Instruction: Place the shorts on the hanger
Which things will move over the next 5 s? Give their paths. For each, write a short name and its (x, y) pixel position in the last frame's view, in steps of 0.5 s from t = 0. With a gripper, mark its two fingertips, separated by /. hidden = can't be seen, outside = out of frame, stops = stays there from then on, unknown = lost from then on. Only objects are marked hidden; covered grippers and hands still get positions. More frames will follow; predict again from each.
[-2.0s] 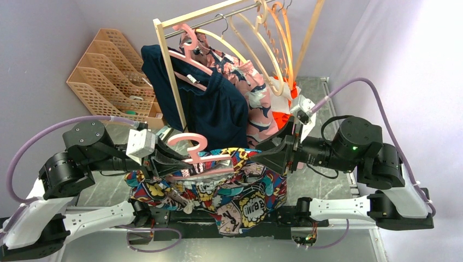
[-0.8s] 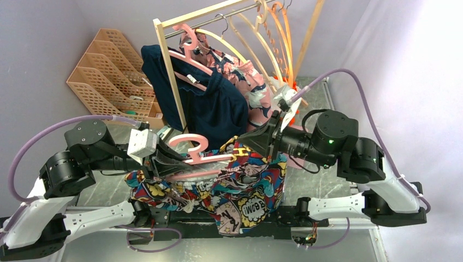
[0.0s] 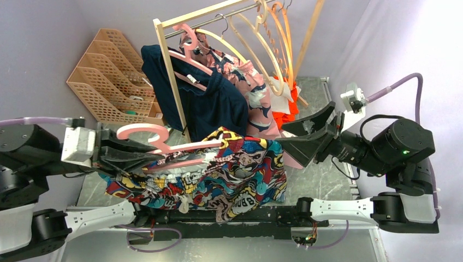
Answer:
comic print shorts: (205, 174) (206, 177) (201, 174) (198, 172) (198, 172) (198, 174) (197, 179) (202, 184) (210, 185) (215, 184) (225, 177)
pink plastic hanger: (172, 156) (175, 152) (176, 149) (176, 148) (176, 148) (176, 149) (184, 154) (198, 159) (209, 160) (214, 158) (231, 150)
robot's left gripper: (165, 153)/(165, 155) (165, 149)/(165, 151) (170, 149)/(170, 151) (169, 148)/(169, 149) (170, 148)/(170, 149) (169, 148)/(169, 150) (173, 153)/(173, 155) (195, 159)/(195, 161) (202, 159)/(201, 161) (206, 159)/(205, 161) (170, 131)/(175, 165)
robot's right gripper: (273, 139)/(279, 125) (277, 149)/(283, 132) (268, 155)/(275, 138) (264, 146)/(274, 132) (268, 137)/(268, 137) (281, 135)/(281, 135) (280, 145)/(286, 126) (214, 155)/(219, 134) (212, 159)/(215, 141) (209, 155)/(209, 154) (229, 145)/(229, 145)

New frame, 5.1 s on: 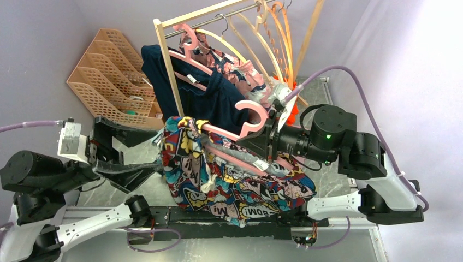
comic print shorts: (229, 174) (229, 174) (229, 172) (229, 172) (229, 173) (229, 176) (231, 179) (234, 184) (237, 189) (239, 192) (229, 184)
pink plastic hanger: (237, 146) (231, 143) (229, 140) (228, 140) (228, 142) (232, 149) (235, 155) (236, 160) (237, 165) (238, 167) (253, 157)
robot's left gripper: (158, 133)/(163, 162) (188, 144)/(200, 154) (200, 154)/(209, 158) (209, 154)/(209, 154) (215, 148)/(216, 148) (199, 152)/(208, 160) (146, 134)/(153, 158) (185, 138)/(188, 167) (187, 152)/(188, 169) (184, 154)/(185, 169) (114, 121)/(122, 165)
robot's right gripper: (237, 139)/(237, 139) (230, 134)/(230, 134) (228, 131)/(228, 131) (228, 131)/(228, 131) (225, 133)/(225, 133) (227, 138)/(227, 137) (234, 149)/(234, 149) (233, 162)/(233, 162) (233, 163)/(233, 163) (235, 163)/(235, 163) (254, 149)/(254, 148)

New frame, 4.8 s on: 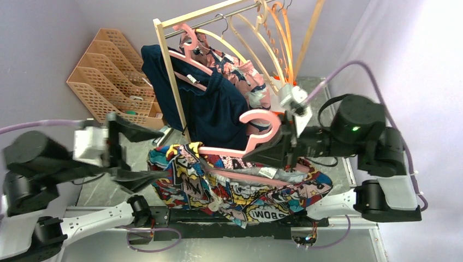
comic print shorts: (236, 185) (213, 182) (223, 190) (233, 195) (248, 194) (263, 194) (266, 191) (264, 188) (285, 159) (322, 102) (317, 103)
pink plastic hanger: (245, 160) (271, 149) (264, 163) (263, 164) (264, 157) (265, 149) (278, 139) (286, 136) (313, 107) (350, 60) (345, 65)
robot's left gripper: (164, 135)/(168, 171) (2, 118)/(16, 173) (46, 111)/(61, 159) (70, 108)/(86, 150) (127, 113)/(143, 148) (164, 124)/(176, 155) (182, 134)/(192, 162) (193, 140)/(202, 166) (188, 147)/(198, 172) (185, 152)/(195, 175) (187, 153)/(197, 176)
robot's right gripper: (243, 155)/(243, 155) (274, 141)/(274, 141) (262, 150)/(262, 149) (260, 135)/(260, 135) (257, 148)/(257, 148) (265, 143)/(265, 143) (283, 130)/(283, 130) (287, 134)/(288, 134) (306, 115)/(306, 115) (360, 51)/(360, 51) (343, 68)/(343, 68)

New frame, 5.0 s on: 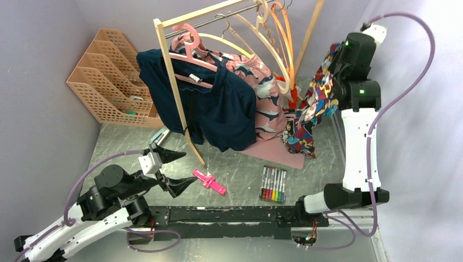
comic print shorts: (315, 105) (315, 87) (314, 95) (313, 104) (312, 107) (305, 114) (302, 108) (302, 94) (300, 81) (294, 72) (289, 67)
pink plastic hanger: (344, 67) (339, 46) (339, 57) (338, 70) (328, 69) (320, 69) (317, 61) (316, 48) (314, 36) (307, 27) (302, 26)
robot's right gripper: (342, 61)/(342, 61) (339, 43)/(339, 43) (328, 53)/(328, 53) (339, 65)/(339, 65) (331, 65)/(332, 65) (315, 69)/(316, 69) (311, 55)/(311, 55) (318, 45)/(318, 45) (313, 30)/(313, 30) (306, 19)/(306, 19) (296, 18)/(296, 18)

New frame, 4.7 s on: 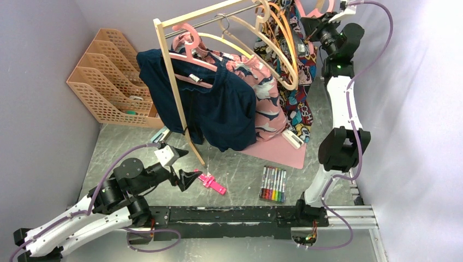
comic print shorts: (291, 67) (288, 66) (293, 70) (301, 78) (308, 85) (315, 93) (311, 94) (302, 106) (299, 110) (302, 98) (304, 91)
pink plastic hanger: (304, 23) (300, 28) (310, 39) (321, 45) (332, 48) (342, 52) (327, 59) (314, 66) (317, 68) (321, 55) (327, 54)
robot's right gripper: (302, 19)/(303, 19) (296, 21)/(296, 21) (310, 31)/(310, 31) (332, 53)/(332, 54) (361, 43)/(362, 43) (343, 52)/(343, 52) (327, 51)/(328, 51) (314, 60)/(314, 60) (319, 69)/(319, 69) (319, 49)/(319, 49) (325, 51)/(325, 51)

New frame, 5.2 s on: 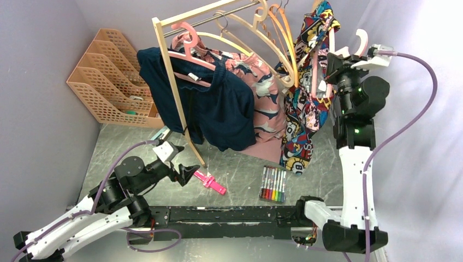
comic print shorts: (305, 91) (297, 93) (293, 93) (291, 80) (288, 72) (286, 63) (284, 56) (278, 53) (274, 52) stops
pink plastic hanger: (331, 61) (316, 51) (305, 46) (306, 35) (305, 25) (305, 17) (303, 10) (293, 10) (285, 12) (283, 13) (281, 12)
robot's left gripper: (185, 148)/(199, 165) (185, 148)/(199, 165) (173, 143)/(190, 157) (171, 143)/(189, 156) (170, 142)/(189, 155) (169, 141)/(188, 153) stops
robot's right gripper: (331, 54)/(331, 54) (315, 46)/(315, 46) (305, 44)/(306, 44) (308, 23)/(309, 23) (304, 23)/(304, 23) (305, 12)/(305, 12) (303, 4)/(303, 4) (291, 3)/(291, 3) (285, 6)/(286, 6) (282, 5)/(282, 5) (281, 5)/(281, 5)

